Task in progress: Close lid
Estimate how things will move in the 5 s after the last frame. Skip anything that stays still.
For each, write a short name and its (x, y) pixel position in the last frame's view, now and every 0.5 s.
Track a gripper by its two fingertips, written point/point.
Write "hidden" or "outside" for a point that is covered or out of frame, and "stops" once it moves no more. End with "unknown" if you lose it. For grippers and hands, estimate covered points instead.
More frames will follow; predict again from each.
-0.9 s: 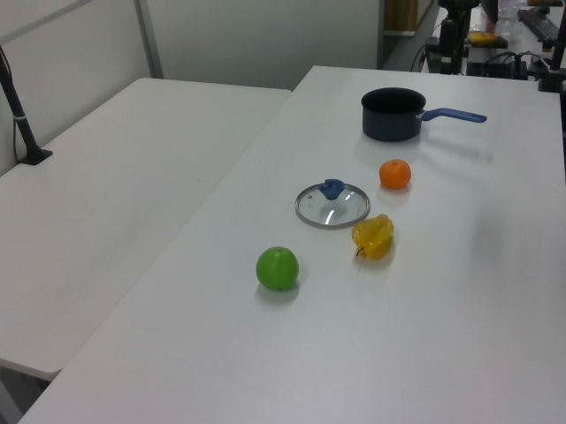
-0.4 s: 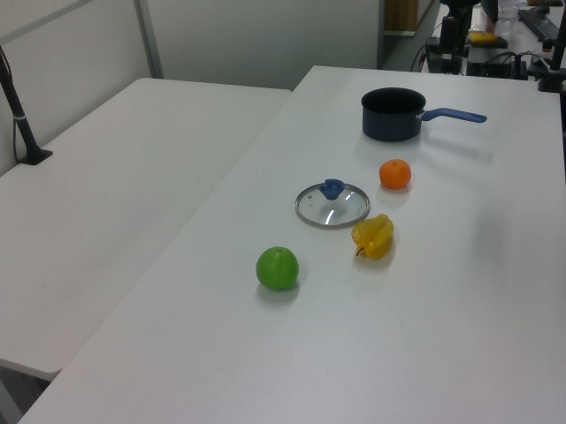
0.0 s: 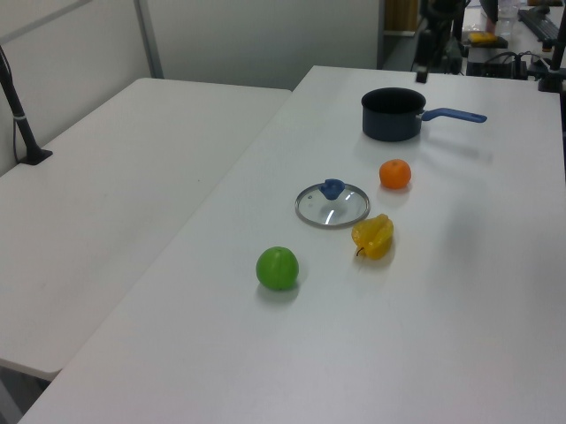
glass lid with blue knob: (332, 203) (332, 203) (332, 203) (332, 203) (329, 205) (329, 205) (333, 189) (358, 128) (392, 89) (395, 94) (395, 95)
black robot gripper: (421, 81)/(443, 64) (361, 134)/(383, 117) (330, 183)/(355, 161) (321, 198)/(345, 179) (319, 198)/(338, 187) (320, 197)/(337, 188) (324, 181)/(342, 172) (348, 118)/(366, 109) (384, 79)/(401, 70) (387, 84)/(404, 74) (387, 85)/(404, 76)

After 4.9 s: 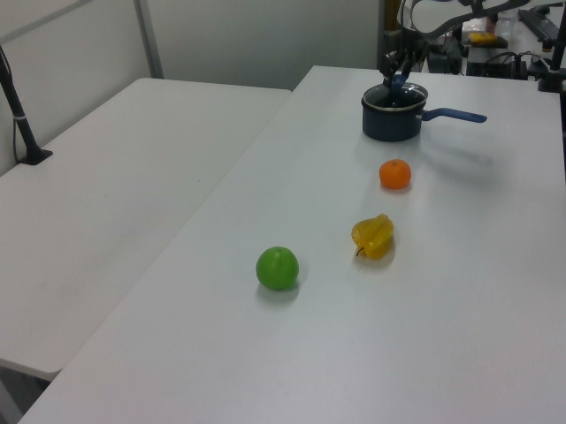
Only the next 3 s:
black robot gripper: (387, 85)/(404, 76) (385, 87)/(402, 78) (385, 88)/(402, 79) (385, 89)/(402, 79) (385, 84)/(407, 72) (374, 82)/(398, 67) (392, 83)/(415, 66)

